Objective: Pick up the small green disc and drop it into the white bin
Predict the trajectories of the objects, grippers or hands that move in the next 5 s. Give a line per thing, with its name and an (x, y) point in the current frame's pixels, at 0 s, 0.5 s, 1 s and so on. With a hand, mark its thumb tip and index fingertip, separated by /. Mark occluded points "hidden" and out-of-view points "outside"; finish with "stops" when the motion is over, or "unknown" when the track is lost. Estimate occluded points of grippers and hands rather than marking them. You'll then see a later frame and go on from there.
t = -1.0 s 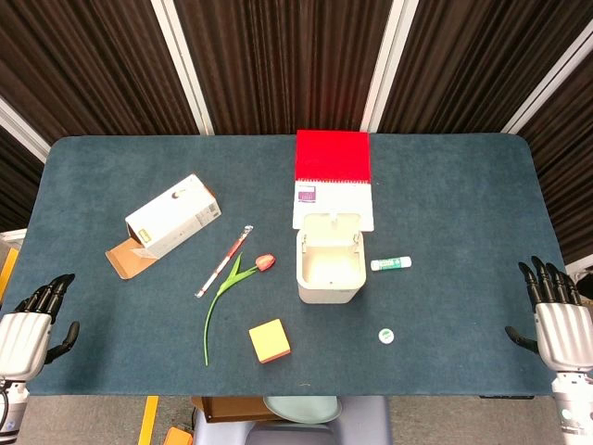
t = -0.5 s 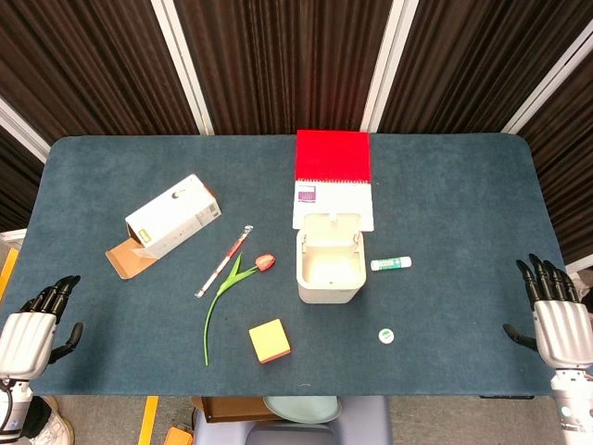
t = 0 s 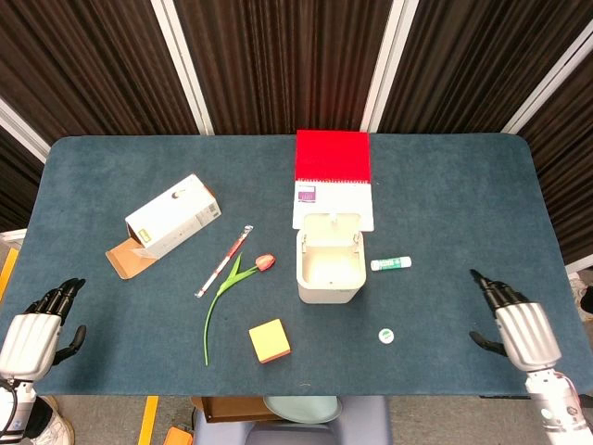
small green and white disc: (386, 336) (386, 336) (386, 336) (386, 336) (387, 339) (388, 338) (408, 310) (389, 271) (350, 255) (334, 286) (334, 286)
right robot hand: (471, 333)/(471, 271) (423, 344)/(406, 300) (396, 343)/(385, 318) (390, 349)/(381, 327) (389, 349)/(382, 331) (390, 348)/(383, 330) (408, 320)/(405, 299) (388, 282)/(385, 261) (349, 265)/(347, 246) (365, 275)/(350, 229) (479, 301)/(478, 253)

